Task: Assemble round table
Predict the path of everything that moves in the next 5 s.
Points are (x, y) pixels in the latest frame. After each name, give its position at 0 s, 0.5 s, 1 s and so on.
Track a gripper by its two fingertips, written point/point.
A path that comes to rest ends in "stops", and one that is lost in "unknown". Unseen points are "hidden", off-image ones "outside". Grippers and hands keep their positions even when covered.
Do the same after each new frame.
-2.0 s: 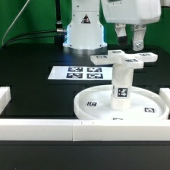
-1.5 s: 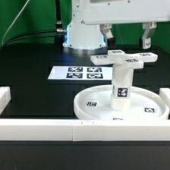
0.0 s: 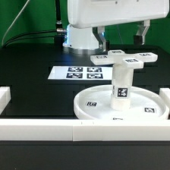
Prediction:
white cross-shaped table base: (124, 59) (124, 59) (124, 59) (123, 59) (124, 59) (124, 59) (120, 60) (113, 60) stops
white cylindrical table leg: (122, 83) (122, 83) (122, 83) (122, 83) (122, 83) (122, 83) (118, 83) (112, 82) stops
white round tabletop: (121, 106) (121, 106) (121, 106) (121, 106) (121, 106) (121, 106) (117, 106) (112, 105) stops
gripper: (108, 49)/(136, 45) (113, 51)/(133, 46) (112, 56)/(131, 51) (111, 59)/(130, 53) (112, 58)/(131, 53) (113, 60)/(131, 54) (116, 58)/(128, 55) (122, 56)/(122, 56) (122, 54)/(122, 54) (108, 51)/(129, 48) (104, 51)/(130, 48)

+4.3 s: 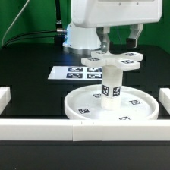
gripper: (116, 50)/(128, 48) (106, 51)/(130, 48) (101, 51)/(128, 48) (95, 48)/(126, 46) (94, 48)/(128, 48) (97, 52)/(130, 53) (95, 57)/(127, 59) (100, 58)/(123, 60) (101, 58)/(122, 60) (105, 58)/(120, 61) (109, 58)/(117, 61)

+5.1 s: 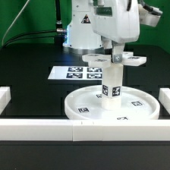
white cross-shaped table base: (113, 60) (115, 61) (119, 61) (120, 62) stops
white cylindrical table leg: (112, 82) (115, 82) (118, 83) stops
white round tabletop: (112, 106) (115, 105) (118, 106) stops
gripper: (109, 58)/(116, 61) (117, 58)/(113, 62) (124, 58)/(112, 63) (127, 55)/(112, 61) (130, 43)/(115, 48) (123, 43)/(125, 47) (115, 45)/(131, 46) (110, 46)/(140, 45) (105, 47)/(139, 45) (105, 49)/(137, 45) (109, 51)/(134, 47)

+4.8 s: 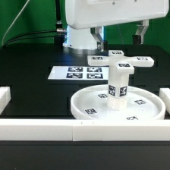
white cylindrical table leg: (118, 83) (118, 83) (118, 83) (118, 83) (117, 82) (116, 82) (115, 82) (117, 82) (120, 82) (121, 82) (121, 82)
white round tabletop: (118, 106) (118, 106) (118, 106) (117, 105) (116, 105) (116, 105) (115, 104) (117, 104) (119, 104) (121, 104) (121, 104)
gripper: (106, 49)/(135, 44) (111, 56)/(131, 50) (109, 59)/(129, 53) (108, 63)/(128, 57) (107, 64)/(127, 58) (109, 63)/(124, 59) (105, 62)/(126, 60) (109, 61)/(131, 62) (111, 60)/(130, 63) (118, 60)/(127, 63) (123, 60)/(122, 64)

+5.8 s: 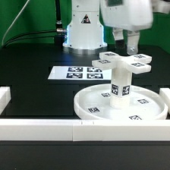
gripper: (123, 48)/(129, 52) (118, 48)/(145, 50) (112, 49)/(146, 49) (114, 51)/(147, 47) (112, 52)/(137, 47) (114, 55)/(129, 49) (120, 58)/(128, 51) (119, 62)/(127, 55) (118, 66)/(126, 58) (118, 64)/(124, 60) (113, 63)/(128, 60)

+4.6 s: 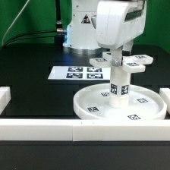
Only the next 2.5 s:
gripper: (118, 64)/(124, 60) (113, 63)/(129, 61) (112, 62)/(133, 62) (112, 61)/(134, 63) (114, 61)/(132, 64) (113, 59)/(135, 65)

